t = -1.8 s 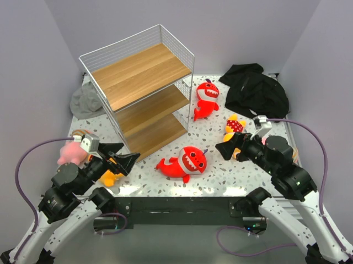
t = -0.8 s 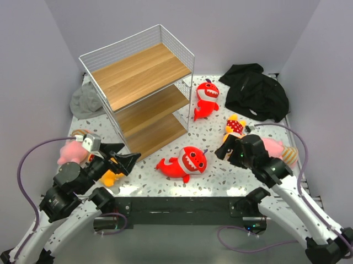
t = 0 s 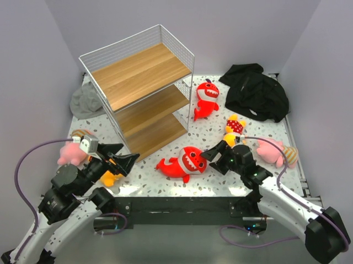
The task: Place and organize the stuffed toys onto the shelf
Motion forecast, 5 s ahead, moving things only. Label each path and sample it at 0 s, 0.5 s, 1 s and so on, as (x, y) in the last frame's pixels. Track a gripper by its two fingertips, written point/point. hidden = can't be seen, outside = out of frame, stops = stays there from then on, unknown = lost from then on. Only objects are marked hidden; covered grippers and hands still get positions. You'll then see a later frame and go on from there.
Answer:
red shark plush: (184, 164) (188, 162) (192, 162) (198, 163) (201, 165) (200, 164) (200, 163) (200, 163) (200, 159) (201, 147) (196, 136)
robot's right gripper: (201, 155)/(209, 164) (201, 158)/(205, 162) (208, 152)/(210, 152) (205, 146)/(213, 144) (204, 143)/(220, 143) (203, 151)/(212, 157) (190, 177)/(199, 183) (186, 176)/(194, 183) (188, 174)/(196, 181) (191, 170)/(191, 170) (198, 154)/(199, 154)

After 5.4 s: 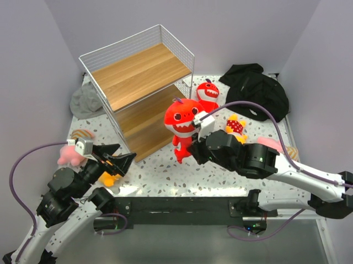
red shark plush: (184, 127) (172, 117) (170, 123) (171, 120) (167, 111) (161, 104) (165, 99) (169, 93) stops
robot's right gripper: (188, 147)/(189, 147) (180, 139)/(180, 139) (180, 141)/(181, 141) (181, 138)/(181, 138) (171, 124)/(172, 123) (172, 117)/(177, 114) (175, 114)/(175, 114) (176, 102)/(176, 102) (174, 101)/(178, 100) (176, 105)/(185, 102) (174, 109)/(181, 107)

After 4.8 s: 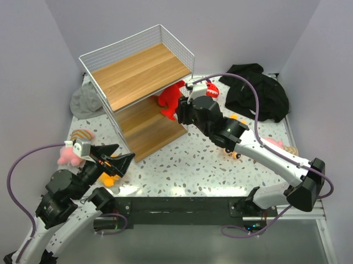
red shark plush: (207, 100) (207, 100) (207, 100) (207, 100) (207, 100) (207, 100) (208, 99) (222, 96) (212, 125) (194, 134) (169, 138)
robot's right gripper: (176, 109)/(184, 107) (177, 108)/(182, 106) (186, 113)/(195, 111) (217, 112)/(224, 115) (204, 116)/(210, 123) (199, 110)/(203, 118) (206, 110)/(206, 110) (227, 112)/(227, 112) (227, 146)/(227, 146) (215, 150)/(215, 150) (189, 156)/(189, 156)

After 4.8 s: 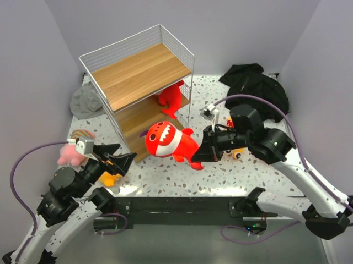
red shark plush: (172, 143) (163, 128) (155, 116) (144, 112) (138, 110) (136, 109) stops
robot's right gripper: (192, 158)/(192, 158) (182, 142)/(183, 142) (168, 134)/(169, 133) (152, 130)/(152, 130) (146, 128)/(146, 128) (143, 127)/(144, 127) (140, 126)/(148, 123) (140, 122)/(148, 121) (146, 125)/(158, 123) (181, 131)/(193, 130) (224, 130)/(236, 136)

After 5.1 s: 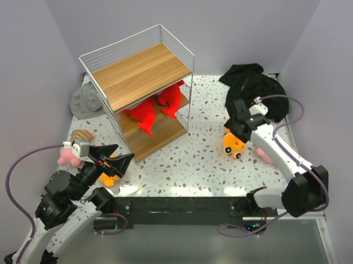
yellow frog plush in polka-dot outfit: (235, 137) (235, 137) (235, 136) (234, 134) (234, 134) (222, 157) (212, 167) (210, 168) (210, 167) (216, 154) (218, 116)
robot's right gripper: (231, 127)/(242, 136) (238, 117)/(243, 129) (237, 112)/(239, 123) (234, 117)/(236, 121) (226, 112)/(226, 112) (209, 153)/(210, 152) (196, 179)/(202, 174) (201, 176)/(211, 181) (199, 174)/(207, 181) (210, 171)/(210, 171) (223, 123)/(223, 123)

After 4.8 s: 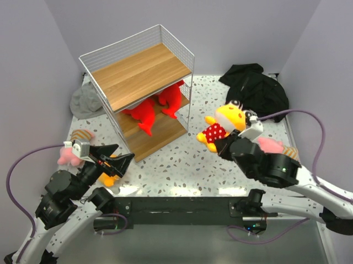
yellow frog plush in polka-dot outfit: (224, 126) (204, 95) (178, 70) (137, 66) (128, 65) (128, 61) (127, 60) (130, 60) (135, 62) (138, 64) (135, 67)
robot's right gripper: (216, 141)/(216, 141) (223, 99)/(223, 99) (179, 93)/(179, 93) (147, 89)/(148, 88) (143, 86)/(145, 84) (136, 86)/(144, 78) (132, 88)/(145, 75) (131, 88)/(148, 73) (132, 84)/(151, 68) (135, 86)/(153, 73) (146, 88)/(149, 85)

